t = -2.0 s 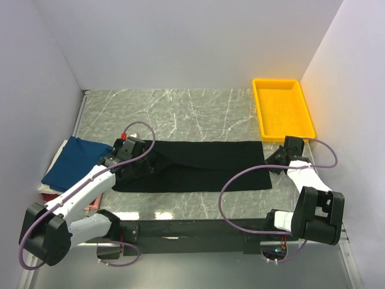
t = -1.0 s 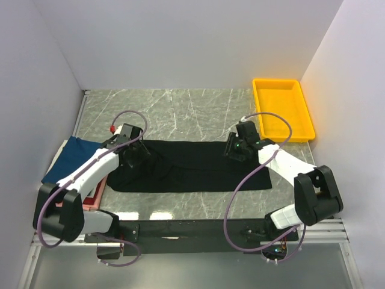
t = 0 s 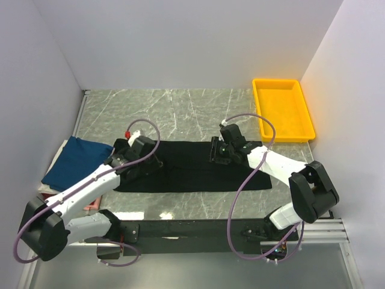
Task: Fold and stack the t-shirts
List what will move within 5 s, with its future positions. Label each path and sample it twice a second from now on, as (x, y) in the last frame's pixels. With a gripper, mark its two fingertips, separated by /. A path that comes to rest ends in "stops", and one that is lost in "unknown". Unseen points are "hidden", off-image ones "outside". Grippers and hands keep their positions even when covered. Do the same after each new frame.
robot's left gripper: (161, 164)/(161, 164) (156, 185)/(156, 185) (146, 187)/(146, 187) (144, 186)/(144, 186) (144, 186)/(144, 186) (145, 181)/(145, 181) (146, 177)/(146, 177) stops
robot's right gripper: (205, 160)/(211, 161) (189, 166)/(194, 167) (165, 185)/(170, 186) (161, 185)/(166, 186) (161, 186)/(163, 187) (166, 183)/(166, 183) (170, 178)/(172, 179) (162, 184)/(167, 185) (162, 187)/(167, 188) (160, 187)/(164, 188) (163, 189)/(163, 189)

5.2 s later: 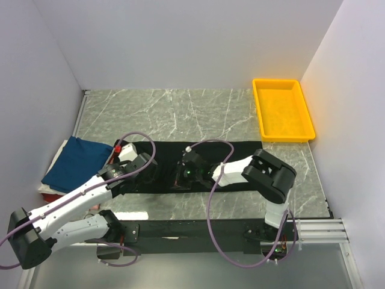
robot's left gripper: (148, 180)/(148, 180) (154, 182)/(155, 182) (145, 182)/(158, 175) (137, 187)/(147, 179) (144, 178)/(145, 177) (139, 172)/(139, 172) (135, 179)/(135, 179) (133, 183)/(133, 183) (134, 172)/(135, 170) (137, 164)/(139, 162) (138, 168)/(140, 167)
robot's right gripper: (167, 187)/(167, 187) (179, 179)/(179, 179) (182, 180)/(182, 180) (181, 181)/(181, 181) (181, 181)/(181, 181) (179, 179)/(179, 179) (178, 179)/(178, 179) (177, 185)/(177, 185) (171, 177)/(171, 177) (174, 168)/(174, 168) (181, 180)/(185, 180)

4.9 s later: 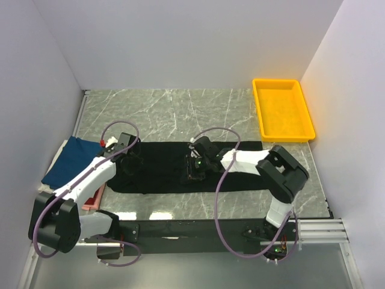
black t-shirt: (190, 167) (192, 164) (191, 148) (188, 142) (186, 149) (184, 156) (184, 157) (184, 157) (184, 157) (183, 157) (183, 163)
robot's left gripper: (138, 168)/(140, 166) (142, 167)/(143, 166) (144, 126)/(145, 125) (147, 115)/(150, 113) (156, 113)/(162, 109) (166, 111)/(178, 106) (159, 105)/(168, 98) (160, 186)/(169, 180) (165, 211)/(175, 206) (174, 219)/(176, 218) (163, 216)/(163, 216)
robot's right gripper: (181, 182)/(183, 182) (204, 154)/(211, 155) (220, 160)/(227, 162) (221, 163)/(229, 164) (195, 194)/(203, 194) (193, 195)/(203, 195) (222, 187)/(232, 189) (222, 194)/(230, 196) (220, 201)/(224, 201) (222, 204)/(224, 205) (215, 220)/(215, 220)

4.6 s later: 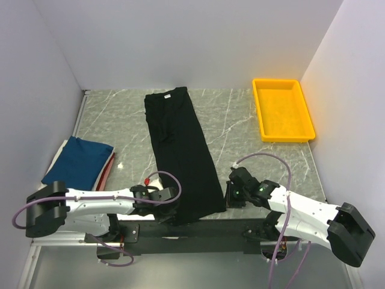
black t-shirt: (183, 157) (183, 165) (183, 153) (182, 145) (182, 142) (182, 141) (182, 140) (182, 140) (182, 140) (181, 139) (182, 143)
robot's left gripper: (174, 218)/(174, 218) (161, 218)/(161, 218) (162, 194)/(162, 194) (161, 166)/(161, 166) (158, 155)/(158, 155) (159, 148)/(159, 148) (153, 144)/(161, 138) (172, 156)/(172, 156) (166, 146)/(166, 146) (160, 138)/(163, 136) (162, 158)/(162, 158)
robot's right gripper: (222, 206)/(222, 206) (214, 223)/(214, 223) (214, 199)/(214, 199) (207, 167)/(207, 167) (206, 152)/(206, 152) (204, 144)/(204, 144) (204, 139)/(212, 142) (194, 150)/(201, 151) (197, 144)/(203, 145) (201, 144)/(208, 146) (196, 160)/(203, 161)

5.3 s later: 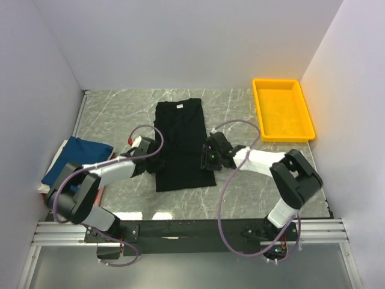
black t-shirt: (183, 146) (185, 152) (187, 159) (188, 163) (188, 163) (188, 163) (188, 163) (186, 162) stops
robot's left gripper: (163, 165)/(163, 165) (167, 195)/(167, 195) (146, 135)/(152, 128) (163, 112)/(168, 110) (162, 114)/(168, 113) (165, 117)/(168, 116) (165, 118)/(166, 117) (161, 116)/(161, 116) (157, 115)/(157, 115) (154, 114)/(157, 113) (148, 105)/(150, 104)
robot's right gripper: (199, 168)/(206, 169) (206, 201)/(213, 201) (212, 139)/(220, 142) (205, 111)/(211, 113) (202, 128)/(208, 130) (192, 159)/(199, 160) (200, 178)/(207, 179) (199, 179)/(206, 180) (197, 178)/(204, 179) (200, 174)/(208, 175) (204, 128)/(211, 130)

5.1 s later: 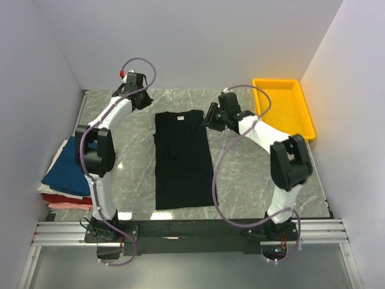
robot's left gripper: (149, 104)/(150, 104) (171, 111)/(171, 111) (177, 123)/(177, 123) (175, 122)/(175, 122) (168, 118)/(172, 116) (157, 132)/(160, 130) (163, 165)/(164, 165) (161, 163)/(161, 163) (160, 158)/(160, 158) (158, 159)/(158, 159) (156, 160)/(157, 159)
robot's right gripper: (203, 124)/(209, 127) (202, 123)/(207, 124) (203, 124)/(206, 124) (208, 125)/(208, 125) (209, 122)/(214, 124) (218, 133)/(224, 135) (211, 163)/(216, 165) (210, 164)/(215, 166) (206, 163)/(209, 163) (207, 160)/(207, 160) (210, 159)/(211, 159)

